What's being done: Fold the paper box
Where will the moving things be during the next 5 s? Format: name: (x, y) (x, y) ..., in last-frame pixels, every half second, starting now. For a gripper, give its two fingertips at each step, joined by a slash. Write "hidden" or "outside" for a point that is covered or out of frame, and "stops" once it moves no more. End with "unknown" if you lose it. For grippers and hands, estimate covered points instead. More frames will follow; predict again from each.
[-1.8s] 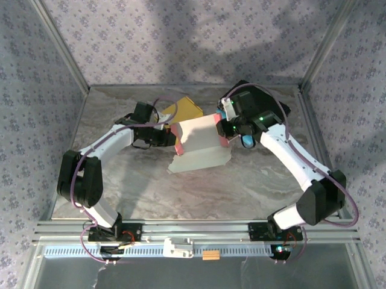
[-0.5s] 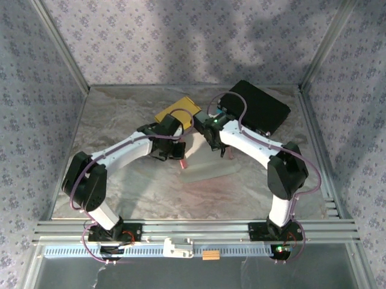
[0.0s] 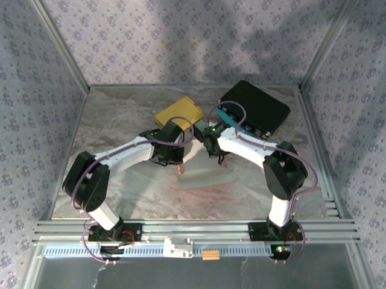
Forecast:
pink paper box: (204, 162) (201, 165) (198, 164) stops
robot's left gripper: (179, 161)/(179, 161) (175, 164)/(176, 164) (175, 162)/(175, 162) (171, 161)/(176, 161) (174, 159)/(176, 159) (172, 159)/(173, 159) (173, 156)/(178, 155) (172, 157)/(178, 157) (171, 161)/(174, 161) (173, 161)/(173, 161) (171, 156)/(179, 155)
robot's right gripper: (225, 149)/(225, 149) (222, 154)/(222, 154) (222, 155)/(222, 155) (221, 156)/(221, 156) (220, 155)/(220, 155) (218, 156)/(219, 156) (218, 155)/(219, 155) (219, 157)/(220, 157) (219, 156)/(220, 156) (219, 157)/(219, 157) (221, 161)/(221, 161)

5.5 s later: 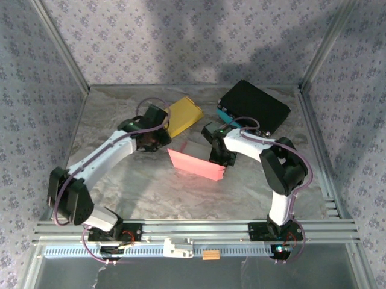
pink paper box: (198, 160) (193, 158) (194, 160) (194, 161) (200, 162) (207, 164) (203, 162) (203, 164) (203, 164) (203, 162) (203, 161)
robot's left gripper: (159, 145)/(166, 141) (155, 159)/(159, 155) (163, 158)/(167, 154) (164, 155)/(169, 151) (159, 151)/(165, 146) (145, 152)/(152, 147) (151, 162)/(158, 159) (158, 160)/(166, 159) (167, 158)/(175, 159) (168, 158)/(174, 158) (168, 150)/(175, 151)
robot's right gripper: (223, 165)/(223, 165) (210, 175)/(211, 176) (210, 155)/(219, 164) (173, 151)/(186, 149) (176, 152)/(176, 152) (198, 140)/(198, 140) (196, 138)/(197, 140) (210, 117)/(222, 127) (234, 150)/(246, 148) (224, 142)/(233, 137) (221, 141)/(227, 137)

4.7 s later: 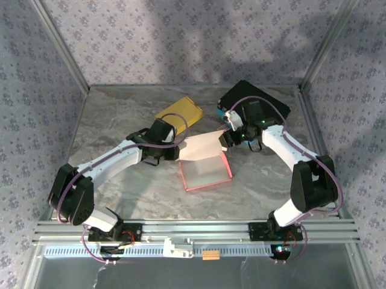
pink paper box: (203, 161) (203, 160) (203, 159) (203, 158) (203, 158) (203, 155) (203, 149) (197, 140) (195, 136) (197, 140) (200, 146)
robot's left gripper: (170, 154)/(176, 154) (166, 149)/(174, 150) (168, 147)/(176, 148) (172, 146)/(178, 147) (174, 146)/(177, 147) (177, 145)/(177, 145) (177, 139)/(177, 139) (176, 129)/(176, 129) (176, 130)/(176, 130) (178, 139)/(178, 139) (179, 143)/(179, 143)
robot's right gripper: (221, 141)/(228, 136) (222, 141)/(228, 138) (225, 140)/(227, 138) (223, 139)/(230, 135) (224, 141)/(226, 139) (225, 140)/(225, 140) (224, 133)/(224, 132) (220, 127)/(221, 127) (217, 128)/(218, 128) (217, 133)/(220, 133) (215, 139)/(226, 142)

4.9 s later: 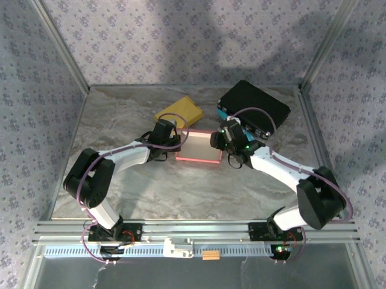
robot's left gripper: (178, 142)/(178, 142) (179, 144)/(179, 144) (179, 145)/(179, 145) (179, 144)/(179, 144) (180, 145)/(180, 145) (179, 149)/(183, 149) (171, 158)/(179, 156) (173, 130)/(181, 127) (178, 144)/(184, 142) (176, 149)/(183, 146) (175, 149)/(182, 148)
robot's right gripper: (215, 138)/(226, 140) (213, 147)/(225, 151) (228, 121)/(238, 130) (222, 125)/(230, 132) (221, 134)/(225, 137) (222, 140)/(225, 142) (221, 141)/(224, 143) (221, 141)/(225, 143) (221, 144)/(225, 146) (221, 149)/(228, 151) (220, 149)/(227, 152)

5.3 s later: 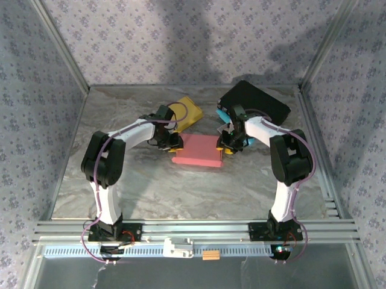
pink paper box: (198, 150) (198, 150) (197, 150) (195, 150) (193, 150) (190, 149) (189, 147) (190, 147) (196, 152) (203, 162) (204, 165)
robot's left gripper: (177, 150)/(181, 149) (173, 151)/(181, 149) (176, 152)/(179, 151) (174, 153)/(174, 152) (171, 153)/(172, 153) (168, 153)/(168, 153) (168, 153)/(169, 153) (155, 140)/(160, 136) (163, 142)/(169, 143) (184, 160)/(188, 172) (187, 166)/(189, 178)
robot's right gripper: (219, 149)/(225, 152) (220, 149)/(226, 152) (217, 149)/(227, 154) (215, 145)/(223, 151) (212, 147)/(220, 154) (206, 145)/(213, 151) (198, 143)/(203, 148) (200, 141)/(203, 147) (210, 147)/(212, 154) (214, 158)/(216, 164) (214, 161)/(216, 168)

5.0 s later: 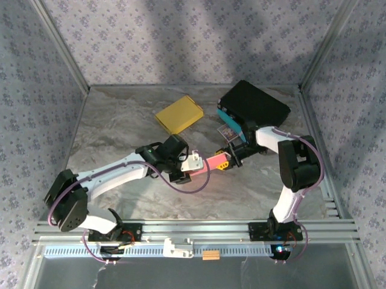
robot's right gripper: (214, 161)/(216, 168) (216, 162)/(221, 172) (233, 140)/(239, 153) (237, 147)/(244, 147) (231, 157)/(239, 154) (230, 158)/(236, 155) (229, 154)/(235, 152) (229, 154)/(234, 152) (229, 158)/(235, 156) (230, 157)/(233, 156) (229, 152)/(233, 150)

